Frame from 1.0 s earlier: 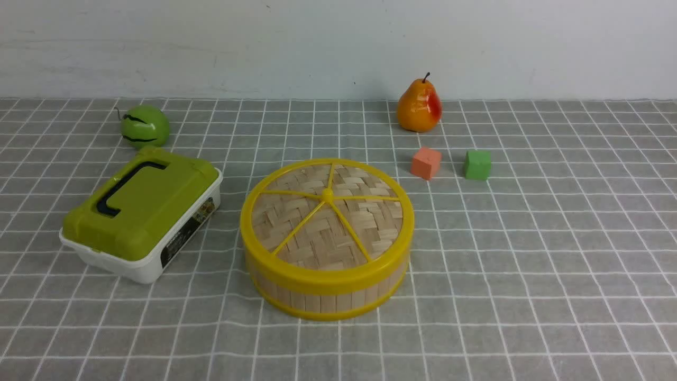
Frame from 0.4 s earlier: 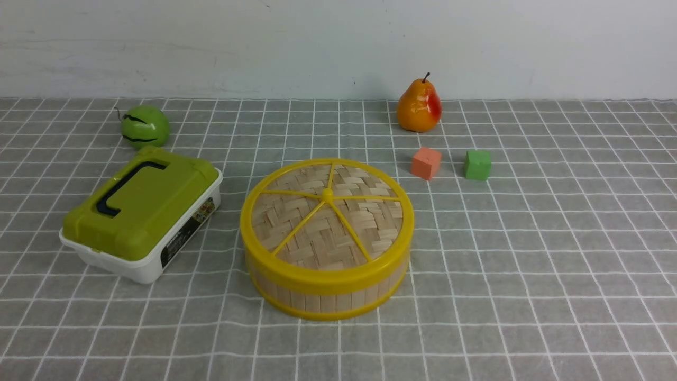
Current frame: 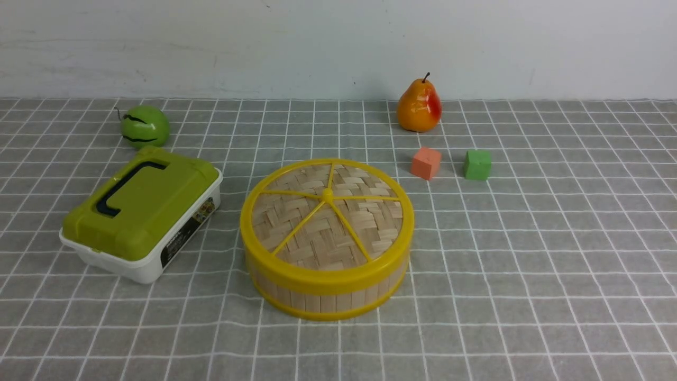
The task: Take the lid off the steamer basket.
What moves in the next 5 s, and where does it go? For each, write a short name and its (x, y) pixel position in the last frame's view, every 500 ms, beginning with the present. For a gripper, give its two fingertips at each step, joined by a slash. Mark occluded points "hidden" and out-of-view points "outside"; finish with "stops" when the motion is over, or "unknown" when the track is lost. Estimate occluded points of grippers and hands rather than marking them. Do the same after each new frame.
yellow-rimmed woven steamer lid: (328, 222) (328, 222) (328, 222) (328, 222) (328, 222) (328, 222) (328, 222) (328, 222) (328, 222) (345, 224) (428, 230)
robot's right gripper: outside outside outside outside outside outside (511, 96)/(513, 95) (358, 146)/(367, 139) (318, 196)/(348, 179) (323, 198)/(331, 194) (331, 115)/(338, 111)

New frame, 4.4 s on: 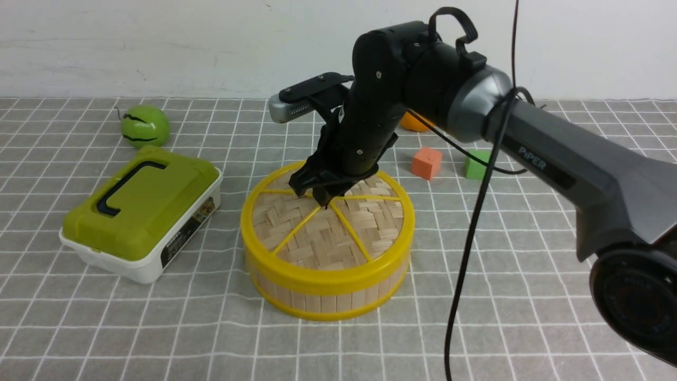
yellow-rimmed woven steamer lid: (328, 222) (411, 229) (494, 236) (552, 246) (526, 260) (519, 264) stops
robot's right gripper: (321, 200)/(336, 192) (324, 153)/(330, 149) (454, 73)/(462, 68) (550, 216)/(557, 214) (515, 240)/(527, 237) (531, 189)/(566, 182) (669, 260)/(669, 260) outside outside outside outside

